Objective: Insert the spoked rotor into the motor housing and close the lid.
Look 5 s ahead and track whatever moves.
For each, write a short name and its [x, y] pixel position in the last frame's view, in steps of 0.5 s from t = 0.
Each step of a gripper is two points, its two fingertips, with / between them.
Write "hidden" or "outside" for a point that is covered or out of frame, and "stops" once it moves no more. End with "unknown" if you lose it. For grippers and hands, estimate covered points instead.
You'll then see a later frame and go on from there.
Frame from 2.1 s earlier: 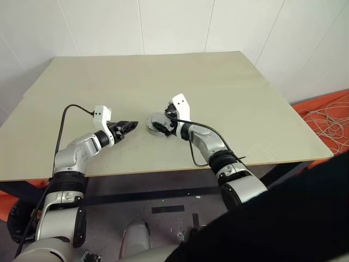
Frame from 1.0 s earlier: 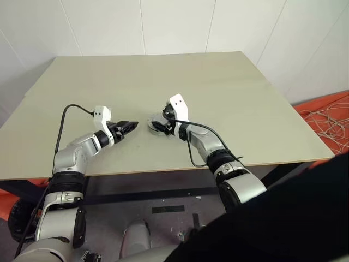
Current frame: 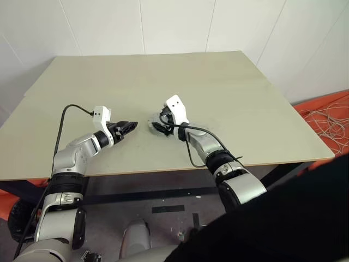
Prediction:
left gripper: [138, 122]/[136, 125] [137, 124]/[135, 126] [136, 124]/[135, 127] [141, 120]/[139, 123] [150, 109]/[148, 113] [156, 110]/[154, 114] [157, 116]/[156, 120] [157, 116]/[156, 120] [158, 116]/[157, 122] [162, 118]/[160, 127] [162, 118]/[160, 128]
right gripper: [152, 123]/[161, 114] [151, 122]/[160, 113] [152, 123]/[161, 114] [153, 123]/[162, 114] [154, 123]/[162, 114] [154, 123]/[163, 114] [154, 123]/[163, 114] [153, 121]/[166, 111] [159, 116]/[175, 112] [177, 115]/[191, 124] [166, 114]/[176, 125]

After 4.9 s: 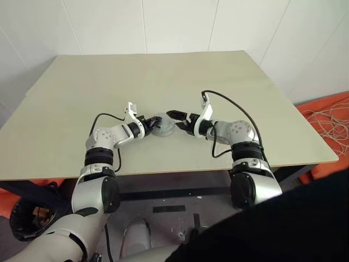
gray round motor housing with lid: [162, 124] [162, 124] [160, 124] [155, 124] [154, 124] [153, 123] [153, 123] [152, 123] [151, 121] [153, 119] [156, 117]
left gripper: [162, 118]/[160, 128] [161, 117]/[160, 128] [159, 117]/[158, 128] [156, 116]/[155, 127] [153, 115]/[152, 126] [149, 116]/[149, 126] [149, 116]/[149, 126] [148, 116]/[148, 126] [145, 115]/[147, 125] stops
right gripper: [166, 112]/[176, 124] [166, 119]/[176, 128] [159, 120]/[171, 129] [152, 117]/[164, 127] [151, 116]/[163, 127] [152, 114]/[163, 126] [151, 115]/[162, 126] [149, 120]/[160, 129] [149, 120]/[158, 128] [151, 117]/[159, 126] [153, 114]/[161, 123]

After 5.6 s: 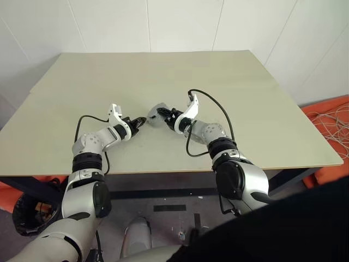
gray round motor housing with lid: [159, 115] [161, 107] [165, 96] [167, 89] [167, 88] [167, 86] [168, 86] [169, 87] [155, 92] [131, 98] [114, 108]
left gripper: [146, 118]/[145, 122] [147, 110]/[146, 115] [148, 99]/[148, 107] [149, 90]/[151, 101] [155, 85]/[157, 97] [161, 81]/[163, 93] [166, 79]/[167, 91] [168, 81]/[168, 92] [154, 86]/[155, 96] [131, 92]/[133, 101] [113, 102]/[117, 109]
right gripper: [156, 110]/[164, 119] [162, 101]/[167, 111] [167, 91]/[170, 103] [170, 83]/[173, 96] [170, 82]/[173, 94] [171, 80]/[173, 93] [172, 78]/[175, 92] [180, 73]/[184, 89] [190, 76]/[195, 91] [199, 78]/[206, 94] [202, 77]/[208, 94]

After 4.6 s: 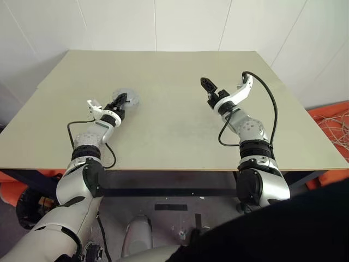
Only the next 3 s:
gray round motor housing with lid: [126, 99] [113, 109] [109, 111] [109, 113] [115, 113] hidden [115, 114]
left gripper: [126, 93]/[129, 102] [112, 102]/[117, 109] [106, 101]/[111, 112] [107, 101]/[110, 114] [124, 99]/[121, 115] [156, 92]/[154, 99] [153, 100]/[162, 108]
right gripper: [201, 78]/[208, 95] [202, 78]/[208, 95] [201, 79]/[209, 96] [202, 79]/[209, 96] [201, 83]/[207, 100] [196, 82]/[204, 98] [198, 99]/[212, 100]

